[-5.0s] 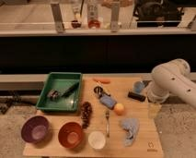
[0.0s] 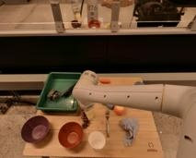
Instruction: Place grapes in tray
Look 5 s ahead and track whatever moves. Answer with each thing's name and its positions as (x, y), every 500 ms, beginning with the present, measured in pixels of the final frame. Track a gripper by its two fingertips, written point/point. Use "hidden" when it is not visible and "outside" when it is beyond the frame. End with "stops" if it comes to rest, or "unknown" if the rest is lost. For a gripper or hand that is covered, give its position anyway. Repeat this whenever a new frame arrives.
robot's right gripper: (90, 116)/(80, 97) (90, 117)/(80, 99) (89, 118)/(80, 100) (89, 119)/(80, 102) (89, 120)/(80, 103) (88, 119)/(81, 105) (86, 116)/(82, 108) (85, 114)/(83, 111) stops

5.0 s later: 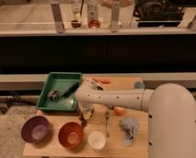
bunch of dark red grapes: (85, 115) (85, 115) (85, 115) (84, 114) (84, 114) (83, 114) (83, 114) (83, 114) stops
robot's right gripper: (85, 113)/(84, 111) (85, 113)/(84, 111) (85, 113)/(84, 111) (85, 113)/(84, 111) (85, 111)/(84, 109) (85, 109)/(83, 105) (85, 108)/(81, 99) (83, 102)/(80, 97) (81, 103)/(77, 95) (83, 107)/(75, 91) (83, 109)/(75, 94)

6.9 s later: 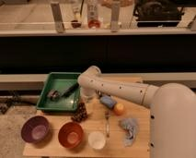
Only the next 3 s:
robot's right gripper: (89, 111)/(81, 94) (90, 114)/(83, 98) (89, 115)/(81, 100) (87, 115)/(79, 102) (84, 111)/(81, 106) (83, 108)/(83, 108) (83, 108)/(83, 108)

